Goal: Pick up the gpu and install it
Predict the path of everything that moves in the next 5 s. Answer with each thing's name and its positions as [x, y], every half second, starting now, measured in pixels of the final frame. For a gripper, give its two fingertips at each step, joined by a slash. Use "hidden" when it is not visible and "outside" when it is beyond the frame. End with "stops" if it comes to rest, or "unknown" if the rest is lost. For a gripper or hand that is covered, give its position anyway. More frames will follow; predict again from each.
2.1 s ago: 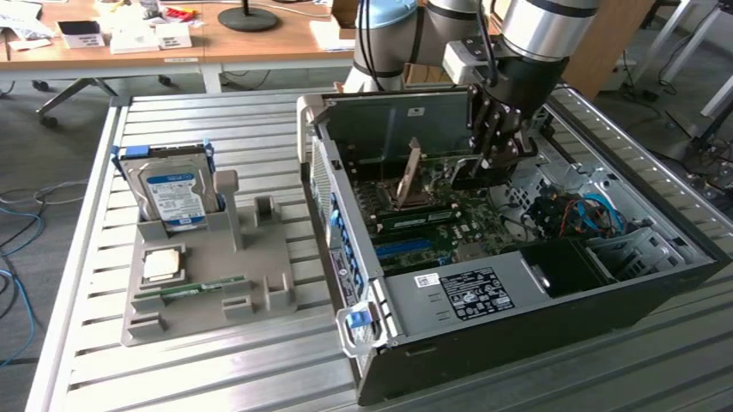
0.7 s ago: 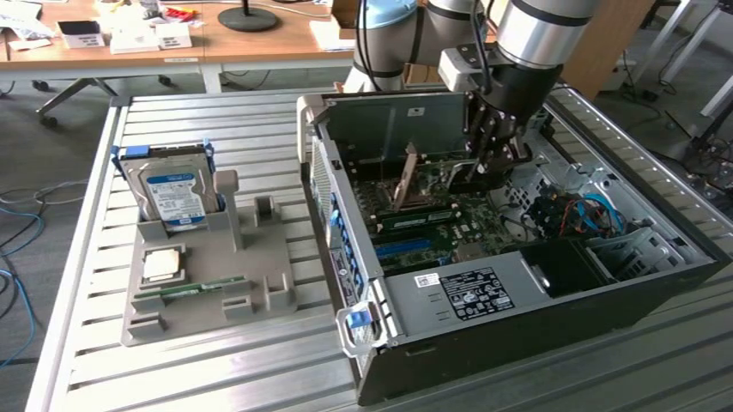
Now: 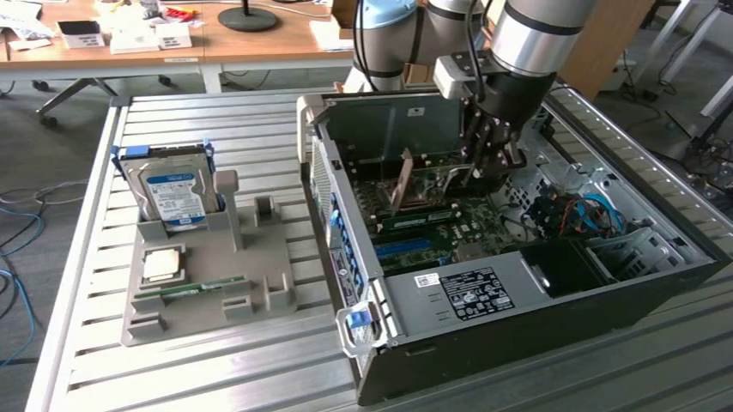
graphics card with metal bracket: [449, 184] [448, 186] [447, 187] [445, 189] [444, 191] [442, 193] [441, 195] [440, 196] [438, 198] stops
gripper: [466, 174]/[471, 183] [466, 175]/[471, 184] [464, 177]/[469, 186] [462, 180]/[467, 189] [462, 180]/[467, 189] [461, 182]/[465, 191] [459, 185]/[464, 194] [458, 186]/[463, 196] stops

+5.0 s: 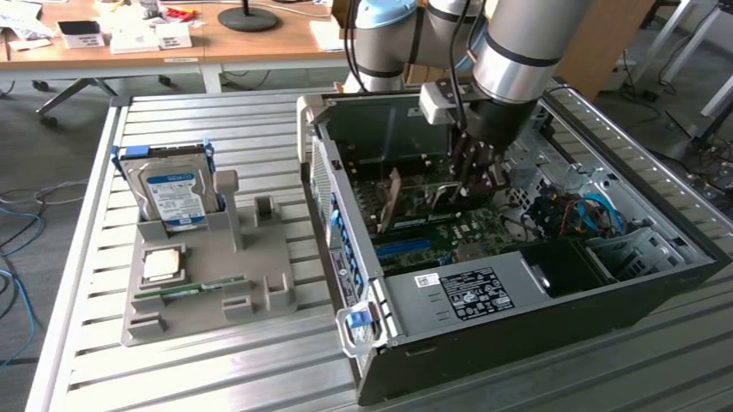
graphics card with metal bracket: [436, 201] [435, 203] [434, 204] [433, 205] [431, 207] [430, 209] [428, 211] stops
gripper: [455, 191]/[459, 200] [454, 192]/[459, 201] [451, 192]/[456, 202] [451, 194]/[455, 204] [449, 196]/[453, 206] [447, 199]/[451, 209] [445, 201]/[449, 210] [444, 201]/[448, 211] [443, 202]/[448, 211] stops

